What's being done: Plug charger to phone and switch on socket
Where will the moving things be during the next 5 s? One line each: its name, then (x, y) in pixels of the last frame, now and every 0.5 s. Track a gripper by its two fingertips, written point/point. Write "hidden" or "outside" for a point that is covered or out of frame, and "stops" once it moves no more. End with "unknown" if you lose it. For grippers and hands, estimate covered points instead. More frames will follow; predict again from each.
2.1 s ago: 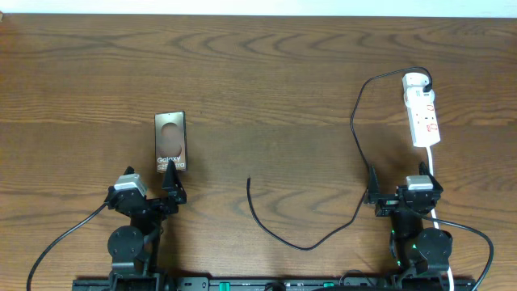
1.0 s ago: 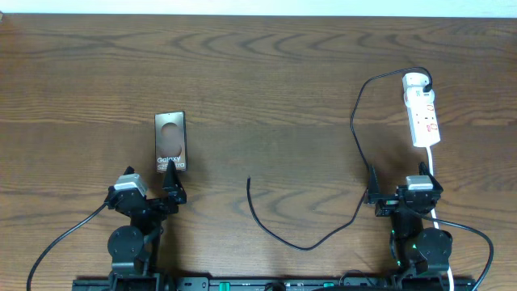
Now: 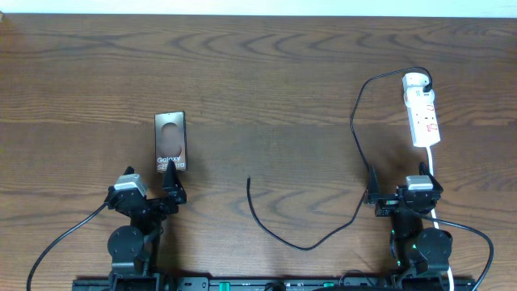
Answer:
robot's left gripper: (135, 168)/(172, 163) (135, 168)/(172, 163) (135, 168)/(172, 163) (135, 168)/(172, 163) (135, 168)/(172, 163) (135, 168)/(172, 163) (135, 168)/(171, 162) (125, 157)/(165, 150) (122, 124)/(164, 116) (131, 126)/(171, 119) (131, 126)/(171, 119)

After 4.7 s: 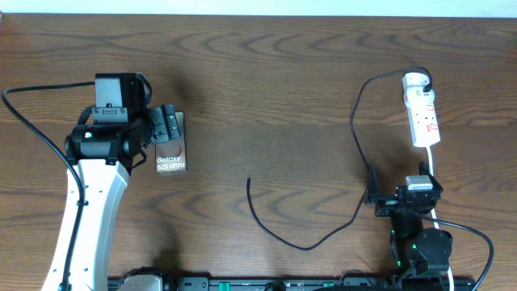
robot's left gripper: (131, 126)/(171, 119) (127, 126)/(167, 120) (129, 131)/(168, 126) (114, 133)/(153, 125) (117, 132)/(155, 124) (118, 133)/(155, 125) (119, 134)/(156, 126) (130, 139)/(164, 132) (144, 144)/(177, 139) (148, 144)/(180, 139) (154, 141)/(185, 136)

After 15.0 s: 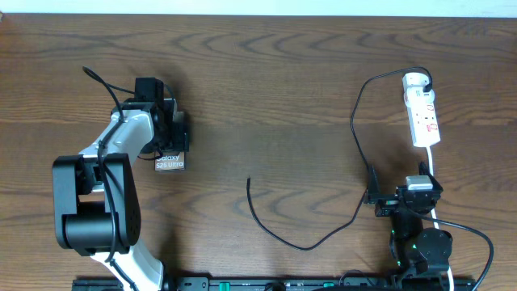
Galaxy smartphone: (170, 141) (171, 133) (174, 130) (175, 127) (176, 123) (176, 118) (177, 117) (183, 116) (207, 108) (214, 108) (217, 110)
robot's left gripper: (160, 145)/(185, 145) (160, 138)/(186, 137) (165, 134)/(190, 133) (163, 129)/(188, 128) (162, 123)/(188, 121) (165, 123)/(191, 121) (165, 122)/(191, 120) (172, 123)/(197, 119) (202, 117)/(213, 97) (215, 122)/(216, 92) (216, 122)/(216, 92)

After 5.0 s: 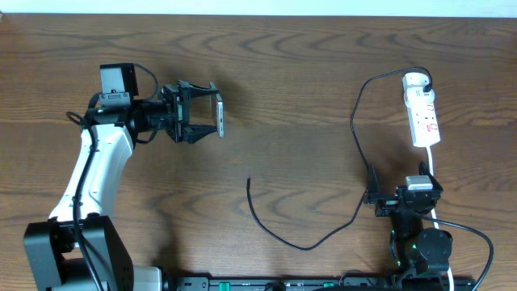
Galaxy smartphone: (217, 110) (211, 114) (205, 119) (200, 122) (199, 125) (194, 127) (192, 130) (199, 133) (203, 134) stops
robot's left gripper: (216, 122)/(216, 92) (216, 122)/(216, 92) (206, 130)/(209, 101) (197, 134)/(202, 106) (198, 136)/(203, 108) (190, 137)/(194, 109) (185, 145)/(187, 117) (197, 146)/(195, 118) (205, 147)/(203, 118) (206, 149)/(204, 121) (206, 151)/(205, 122)
robot's right gripper: (373, 165)/(419, 163) (373, 165)/(419, 163) (376, 165)/(422, 164) (378, 156)/(410, 158) (335, 98)/(355, 101) (253, 100)/(262, 107) (224, 113)/(238, 116) (201, 132)/(219, 132) (200, 135)/(212, 135) (203, 135)/(211, 135) (205, 136)/(215, 137)

